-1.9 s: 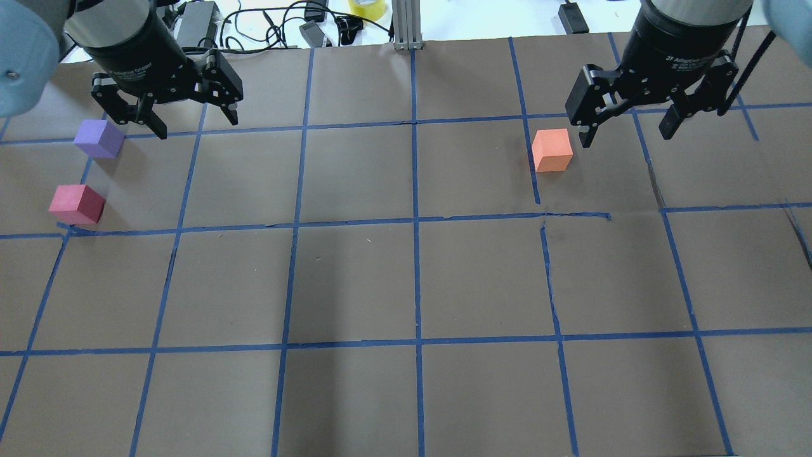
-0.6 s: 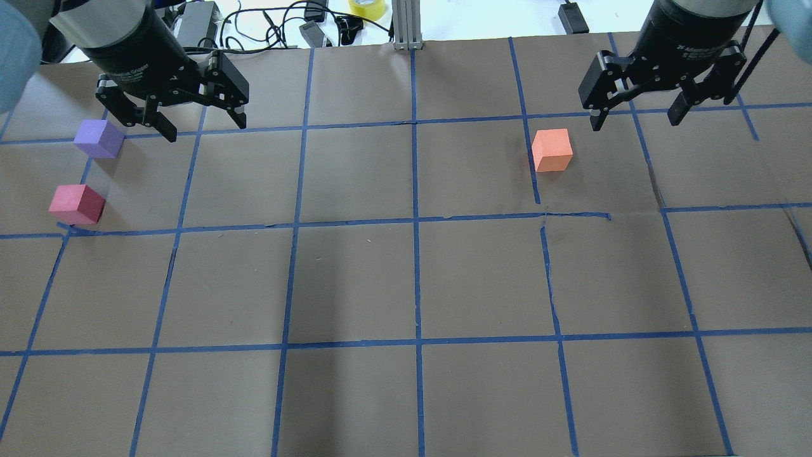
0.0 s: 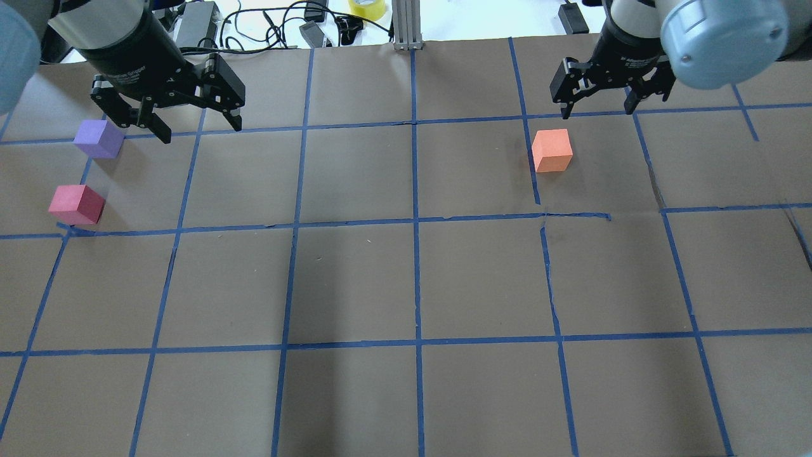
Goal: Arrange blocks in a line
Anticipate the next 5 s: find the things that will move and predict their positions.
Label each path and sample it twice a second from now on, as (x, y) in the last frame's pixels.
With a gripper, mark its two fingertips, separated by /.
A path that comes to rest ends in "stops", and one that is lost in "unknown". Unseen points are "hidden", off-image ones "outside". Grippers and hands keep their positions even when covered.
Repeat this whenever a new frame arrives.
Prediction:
orange block: (552, 150) (552, 150) (552, 150) (551, 150) (519, 140) (439, 153) (412, 162) (401, 167) stops
robot's left gripper: (166, 141)/(231, 130) (159, 144)/(225, 136) (160, 145)/(225, 137) (169, 146)/(233, 136) (188, 146)/(249, 133) (186, 145)/(247, 132) (186, 146)/(247, 133) (186, 146)/(248, 134) (180, 147)/(242, 135) (181, 148)/(243, 136) (185, 138)/(246, 127)
robot's right gripper: (559, 112)/(614, 109) (539, 129)/(585, 126) (534, 140)/(577, 137) (537, 152)/(567, 150) (504, 136)/(531, 136) (420, 161)/(446, 161) (393, 165)/(418, 166) (392, 169)/(417, 169) (391, 170)/(416, 170) (385, 159)/(424, 160) (416, 126)/(463, 127)

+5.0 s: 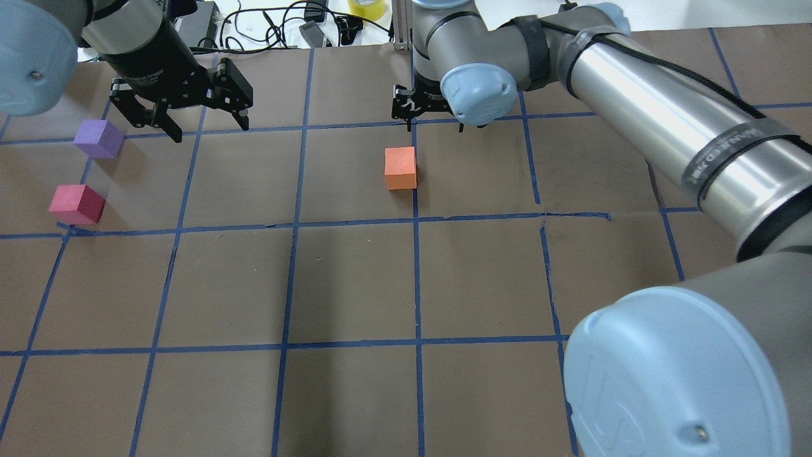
orange block: (401, 168) (401, 168) (401, 168) (401, 168) (401, 168) (371, 164) (261, 151) (150, 138) (99, 143) (70, 154) (64, 160)
robot's left gripper: (186, 138)/(246, 126) (230, 119)/(282, 110) (312, 128)/(358, 119) (369, 147)/(412, 140) (381, 167)/(422, 162) (383, 170)/(405, 168) (280, 143)/(303, 138) (144, 139)/(167, 131) (76, 141)/(100, 133) (66, 159)/(89, 153) (59, 164)/(83, 163)
robot's right gripper: (418, 125)/(465, 126) (501, 98)/(556, 96) (542, 116)/(610, 113) (554, 153)/(624, 148) (560, 134)/(631, 131) (564, 125)/(636, 122) stops

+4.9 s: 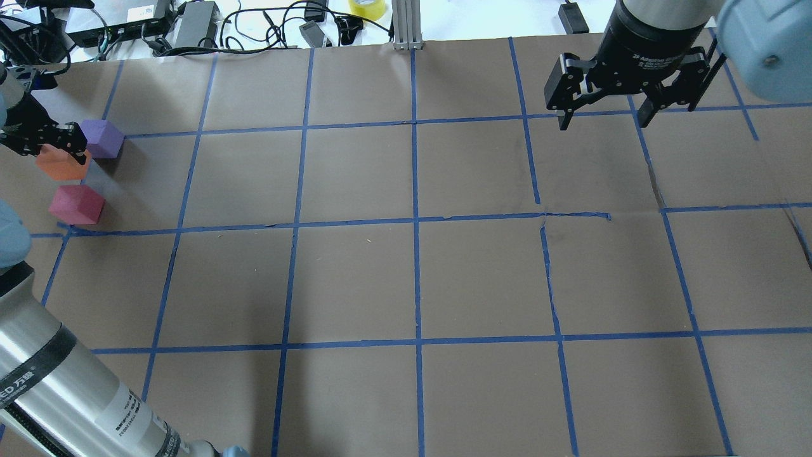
orange block: (63, 160) (67, 161) (79, 165) (89, 169) stops
robot's left gripper: (60, 165)/(84, 163) (63, 164)/(86, 164) (80, 169)/(102, 169) (87, 174)/(108, 173) (86, 170)/(116, 169) (63, 154)/(102, 152) (21, 142)/(68, 138) (80, 132)/(136, 121) (192, 124)/(253, 113) (202, 151)/(265, 141) (181, 148)/(248, 137)

